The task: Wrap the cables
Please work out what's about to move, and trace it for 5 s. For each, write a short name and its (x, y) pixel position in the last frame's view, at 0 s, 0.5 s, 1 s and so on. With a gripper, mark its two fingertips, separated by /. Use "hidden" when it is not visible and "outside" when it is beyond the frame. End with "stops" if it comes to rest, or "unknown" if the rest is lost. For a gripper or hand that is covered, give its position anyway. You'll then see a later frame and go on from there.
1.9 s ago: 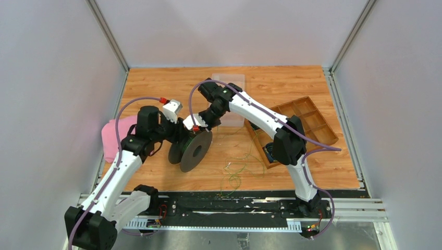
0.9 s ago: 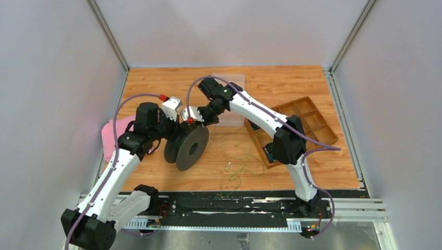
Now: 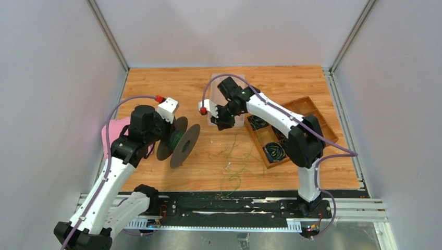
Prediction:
black cable spool: (178, 142) (178, 143) (177, 142) (177, 141) (177, 141) (181, 142) (186, 144) (190, 144) stops
robot's left gripper: (175, 127)/(176, 127) (174, 128)/(175, 128) (174, 128)/(174, 128) (173, 127)/(174, 127) (173, 127)/(173, 127) (176, 127)/(176, 128) (184, 130)/(184, 130) (187, 130)/(188, 130) (187, 129)/(192, 132) (180, 131)/(192, 140) (177, 133)/(188, 146)
robot's right gripper: (219, 130)/(218, 127) (222, 136)/(225, 128) (224, 145)/(230, 138) (230, 153)/(234, 147) (235, 156)/(237, 154) (231, 138)/(231, 138) (225, 108)/(225, 108) (217, 102)/(217, 102) (208, 106)/(208, 106) (204, 117)/(204, 117) (204, 124)/(204, 124)

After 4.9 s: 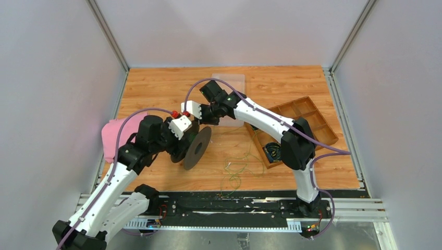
robot's left gripper: (178, 133)/(189, 146) (178, 131)/(190, 143) (176, 129)/(188, 139) (173, 129)/(186, 141) (176, 130)/(188, 141) (176, 129)/(188, 138) (176, 124)/(190, 132) stops
robot's right gripper: (204, 124)/(204, 124) (201, 125)/(201, 125) (198, 122)/(198, 122) (196, 118)/(196, 118) (198, 121)/(198, 121) stops

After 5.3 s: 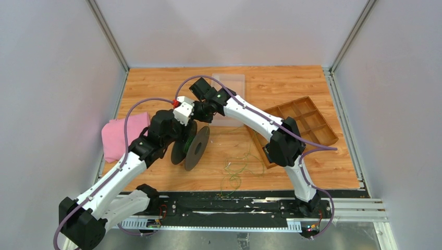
black cable spool: (191, 144) (189, 144) (187, 143) (186, 144) (185, 145) (186, 139) (188, 126) (191, 115) (189, 104) (189, 94) (188, 92)
robot's left gripper: (180, 124)/(190, 129) (183, 126)/(187, 129) (186, 127)/(187, 128) (186, 128)/(187, 129) (184, 130)/(185, 130) (184, 122)/(184, 123) (183, 108)/(184, 108) (181, 98)/(181, 98) (176, 90)/(177, 90) (173, 83)/(174, 82) (172, 82)/(172, 81)
robot's right gripper: (200, 121)/(200, 121) (200, 121)/(200, 121) (200, 121)/(200, 121) (201, 121)/(201, 121) (208, 115)/(209, 114) (217, 114)/(218, 114) (223, 111)/(223, 111) (222, 116)/(222, 115) (218, 120)/(218, 120) (214, 123)/(214, 122) (212, 125)/(212, 124)

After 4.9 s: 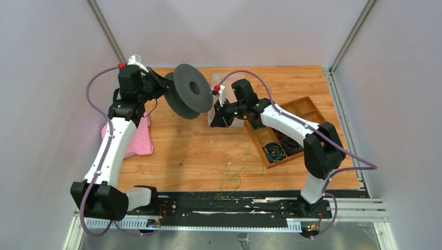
black cable spool: (188, 92) (190, 92) (190, 90) (189, 89) (178, 79) (172, 74) (179, 77) (184, 81) (185, 90) (187, 99) (188, 103)
thin green cable: (238, 164) (239, 166) (239, 166) (239, 166) (238, 166) (237, 166) (234, 165) (231, 164) (229, 163) stops
robot's left gripper: (172, 81)/(172, 81) (174, 82)/(174, 82) (174, 80)/(175, 80) (173, 78)/(173, 78) (161, 67)/(161, 67) (155, 63)/(156, 62) (167, 63)/(168, 63) (171, 65)/(172, 65) (178, 76)/(179, 76) (179, 83)/(180, 83) (181, 89)/(181, 89)
robot's right gripper: (211, 125)/(211, 125) (224, 123)/(228, 116) (219, 129)/(222, 120) (216, 130)/(217, 127) (215, 132)/(215, 132) (197, 142)/(197, 142) (190, 140)/(190, 140) (190, 137)/(190, 137) (196, 116)/(196, 116) (198, 92)/(198, 92) (202, 81)/(202, 80)

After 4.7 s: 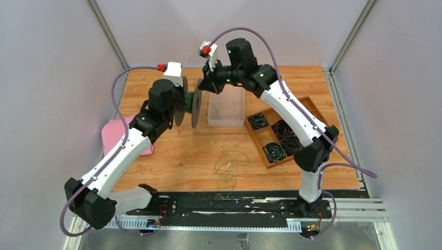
black cable spool: (189, 102) (188, 103) (190, 105) (193, 107) (193, 106) (192, 105) (191, 103) (189, 100) (186, 96) (182, 93) (179, 90)
robot's left gripper: (181, 87)/(182, 87) (181, 89)/(182, 89) (184, 89)/(185, 90) (187, 91)/(187, 92) (185, 91)/(186, 91) (184, 89)/(185, 90) (182, 86)/(182, 86) (178, 84)/(178, 84) (172, 82)/(173, 82) (168, 79)/(169, 79) (165, 77)/(165, 77)
robot's right gripper: (199, 87)/(199, 87) (203, 78)/(203, 78) (210, 73)/(210, 73) (213, 74)/(213, 74) (218, 82)/(219, 82) (220, 91)/(221, 90) (217, 101)/(218, 101) (214, 113)/(215, 112) (212, 124)/(213, 123) (204, 134)/(204, 133) (198, 141)/(198, 141)

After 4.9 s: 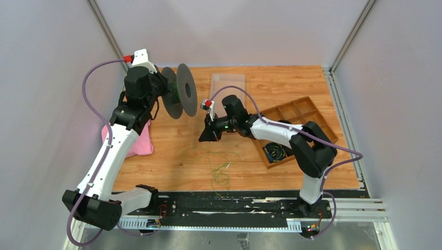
black cable spool: (179, 90) (177, 90) (177, 92) (182, 99) (184, 102) (185, 105) (187, 107) (188, 108) (190, 109) (191, 112) (191, 113)
robot's left gripper: (165, 78)/(166, 78) (163, 76)/(164, 76) (166, 79)/(166, 79) (174, 85)/(174, 85) (178, 88)/(179, 88) (181, 89)/(182, 89) (183, 91)/(183, 92) (183, 93)/(183, 93) (185, 94)/(186, 94) (185, 96)/(186, 96) (182, 96)/(183, 97)
robot's right gripper: (199, 140)/(199, 140) (189, 144)/(189, 144) (186, 141)/(186, 140) (187, 122)/(187, 122) (192, 107)/(192, 107) (198, 98)/(198, 98) (203, 93)/(203, 93) (209, 89)/(209, 88) (214, 87)/(214, 86) (216, 90)/(217, 89) (214, 97)/(215, 96)

